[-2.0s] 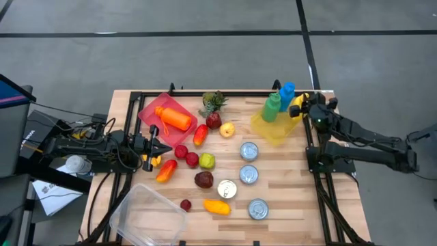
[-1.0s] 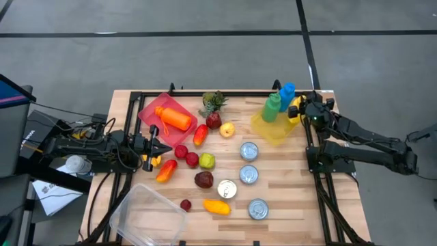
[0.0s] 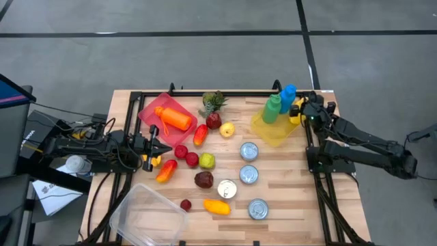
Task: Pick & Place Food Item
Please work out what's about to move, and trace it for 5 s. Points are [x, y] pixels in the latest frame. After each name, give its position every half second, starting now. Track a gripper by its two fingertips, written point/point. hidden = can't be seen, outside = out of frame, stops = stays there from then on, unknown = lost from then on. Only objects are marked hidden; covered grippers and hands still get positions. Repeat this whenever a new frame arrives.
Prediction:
robot's left gripper: [172, 149]/[172, 149] [172, 149]/[172, 149] [172, 149]/[172, 149] [168, 143]/[168, 143] [165, 140]/[165, 140] [137, 127]/[137, 127] [135, 114]/[135, 114] [175, 103]/[177, 106] [170, 108]/[178, 114] [155, 104]/[166, 103] [155, 106]/[165, 99]
robot's right gripper: [305, 97]/[307, 97] [301, 98]/[309, 97] [303, 90]/[314, 89] [305, 83]/[316, 82] [300, 84]/[311, 81] [286, 94]/[294, 87] [283, 100]/[289, 93] stops

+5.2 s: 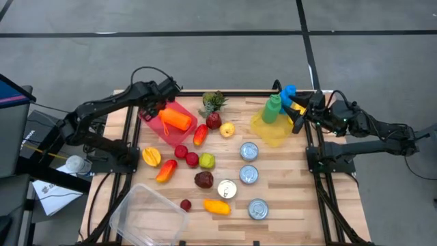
orange bottle: [174, 118] [174, 118] [173, 119] [171, 119] [170, 121] [168, 124] [165, 128] stops
robot's left gripper: [161, 110]/[170, 101] [172, 122]/[179, 112] [169, 125]/[175, 115] [167, 124]/[173, 114] [166, 128]/[173, 118] [166, 123]/[173, 113] [180, 106]/[184, 99] [189, 94]/[188, 92] [189, 97]/[193, 101] [172, 101]/[185, 106] [155, 110]/[170, 110]

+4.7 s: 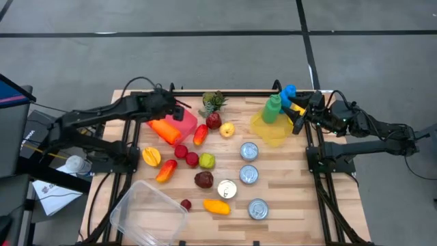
orange bottle: [164, 129] [164, 129] [164, 129] [164, 129] [164, 129] [166, 128] [168, 128] [171, 126] [181, 115] [197, 125] [210, 130]
robot's left gripper: [164, 105]/[178, 108] [152, 114]/[166, 111] [150, 122]/[164, 117] [151, 121]/[165, 116] [154, 121]/[166, 115] [155, 124]/[166, 116] [156, 128]/[166, 120] [160, 124]/[168, 117] [175, 102]/[182, 99] [198, 109]/[203, 115] [215, 115]/[217, 126]
robot's right gripper: [281, 107]/[287, 99] [281, 107]/[287, 99] [281, 107]/[287, 100] [281, 107]/[287, 99] [281, 107]/[287, 99] [281, 107]/[287, 99] [281, 107]/[287, 99] [281, 107]/[287, 99] [282, 106]/[287, 98] [268, 106]/[272, 98] [243, 117]/[244, 108]

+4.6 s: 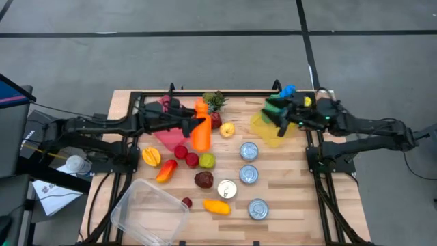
orange bottle: [201, 128] [212, 131] [223, 134] [226, 135] [227, 135] [227, 135] [227, 135] [227, 135] [230, 132] [248, 121] [274, 113]
robot's left gripper: [203, 111]/[207, 118] [218, 115]/[220, 126] [230, 119]/[230, 132] [232, 121]/[232, 134] [232, 120]/[232, 134] [232, 120]/[232, 133] [233, 121]/[233, 134] [233, 122]/[233, 135] [232, 119]/[233, 132] [217, 105]/[222, 121] [206, 99]/[212, 113]
robot's right gripper: [261, 110]/[264, 101] [241, 117]/[242, 108] [235, 117]/[235, 108] [231, 117]/[232, 108] [232, 117]/[232, 110] [232, 117]/[232, 112] [232, 115]/[232, 110] [230, 118]/[230, 114] [228, 115]/[228, 113] [249, 100]/[249, 99] [283, 97]/[284, 96]

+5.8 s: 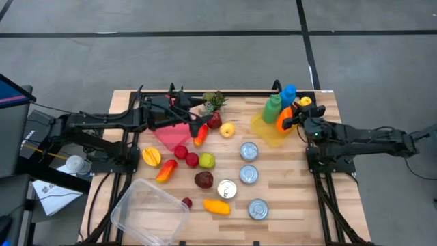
robot's left gripper: [207, 100]/[214, 114] [207, 100]/[214, 114] [207, 100]/[213, 114] [190, 107]/[195, 120] [166, 134]/[174, 145] [153, 143]/[164, 153] [145, 147]/[160, 151] [143, 154]/[158, 154] [148, 158]/[160, 156] [150, 159]/[157, 158] [153, 158]/[154, 157]
robot's right gripper: [291, 104]/[293, 103] [291, 107]/[294, 106] [287, 107]/[296, 104] [293, 94]/[305, 89] [294, 93]/[305, 88] [293, 94]/[305, 89] [293, 96]/[304, 91] stops

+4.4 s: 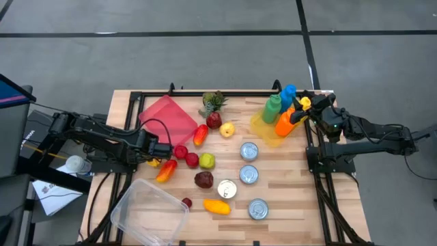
yellow starfruit: [152, 156] [152, 156] [152, 155] [155, 152] [175, 141] [171, 182] [155, 215] stops
robot's left gripper: [149, 159]/[157, 157] [152, 158]/[155, 158] [153, 158]/[154, 157] [154, 156]/[155, 156] [174, 140]/[175, 140] [165, 194]/[165, 194] [148, 215]/[149, 215] [146, 219]/[147, 219] [148, 216]/[149, 217] [148, 215]/[150, 216] [146, 218]/[155, 225]

